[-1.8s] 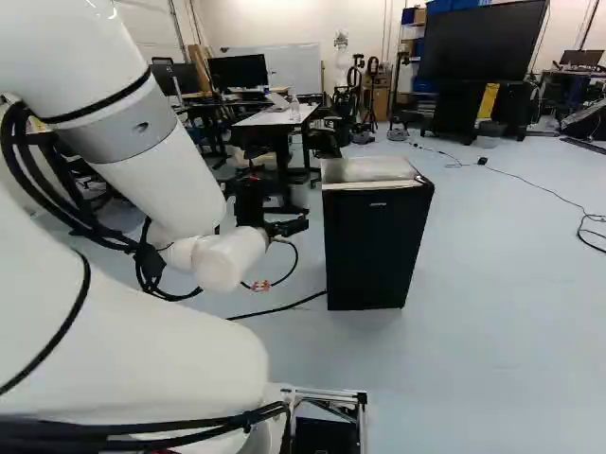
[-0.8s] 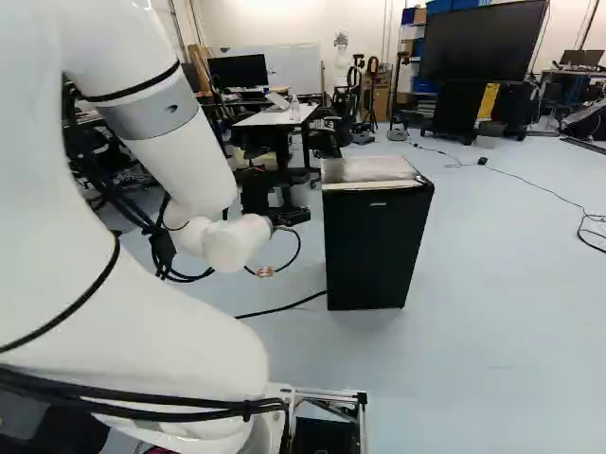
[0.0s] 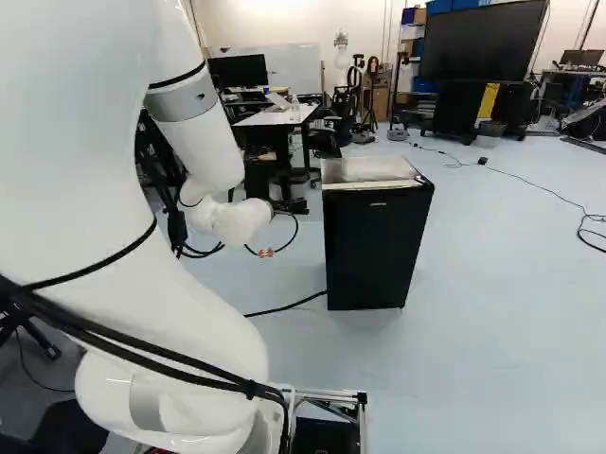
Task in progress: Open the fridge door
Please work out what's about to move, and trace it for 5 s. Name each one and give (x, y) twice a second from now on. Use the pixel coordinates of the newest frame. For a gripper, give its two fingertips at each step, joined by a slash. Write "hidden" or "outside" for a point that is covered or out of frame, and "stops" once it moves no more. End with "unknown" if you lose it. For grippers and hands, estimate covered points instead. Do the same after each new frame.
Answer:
robot's right gripper: (263, 200)/(301, 201) (261, 194)/(297, 195) (266, 194)/(300, 197) (275, 196)/(307, 201) (285, 198)/(315, 205) (297, 199)/(325, 209) (308, 202)/(335, 213) (317, 205)/(342, 218) (322, 205)/(346, 219) (321, 203)/(344, 218) (328, 203)/(351, 218)

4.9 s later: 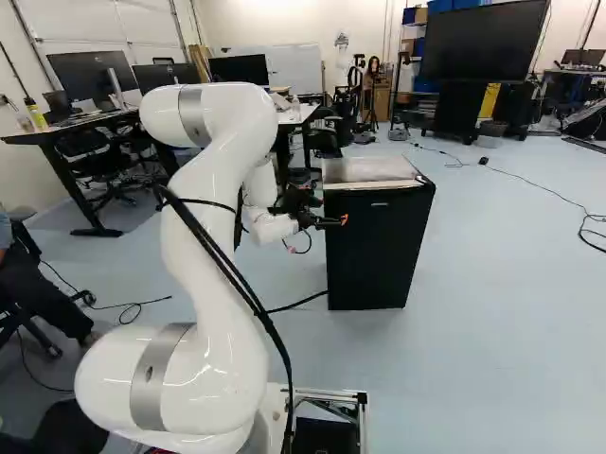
black mini fridge door: (374, 247) (379, 249) (381, 256) (384, 261) (388, 265) (393, 269) (400, 273) (406, 277) (408, 278) (409, 278) (420, 281)
robot's right gripper: (326, 202)/(349, 217) (332, 207)/(356, 222) (336, 214)/(360, 230) (338, 222)/(364, 239) (343, 232)/(370, 251) (358, 240)/(385, 263) (382, 242)/(408, 272) (400, 248)/(425, 283) (399, 247)/(424, 282) (416, 246)/(438, 282) (435, 249)/(454, 288)

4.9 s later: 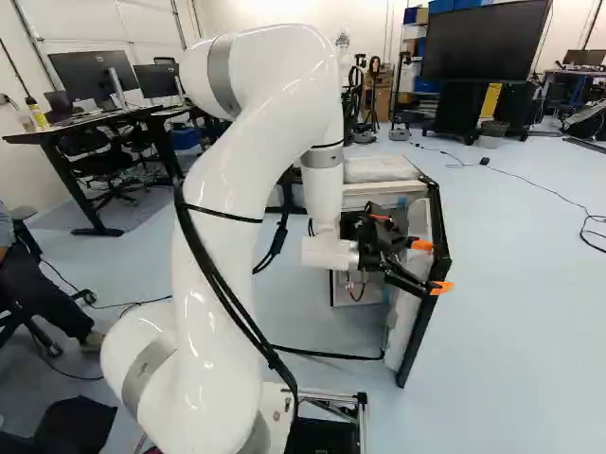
black mini fridge door: (419, 281) (433, 283) (445, 283) (453, 283) (455, 283) (458, 282) stops
robot's right gripper: (433, 249)/(453, 287) (452, 252)/(469, 292) (468, 249)/(484, 290) (479, 241)/(493, 281) (483, 233)/(498, 274) (492, 232)/(506, 274) (494, 233)/(509, 276) (475, 233)/(495, 274) (448, 227)/(475, 263) (420, 222)/(451, 253) (392, 219)/(426, 244)

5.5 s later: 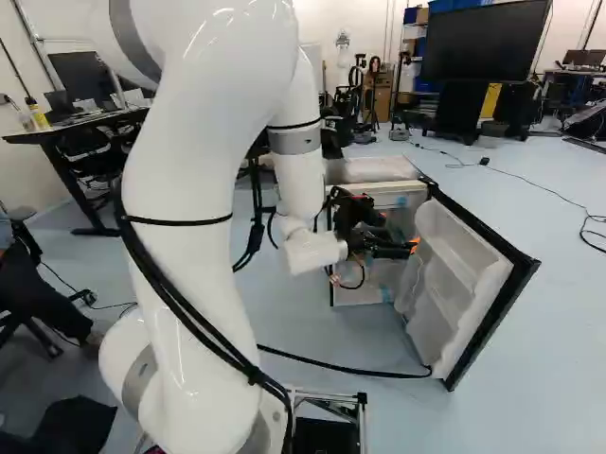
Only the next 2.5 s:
robot's right gripper: (386, 218)/(421, 242) (370, 212)/(405, 233) (340, 206)/(377, 222) (302, 206)/(341, 215) (276, 211)/(316, 215) (263, 216)/(304, 217)

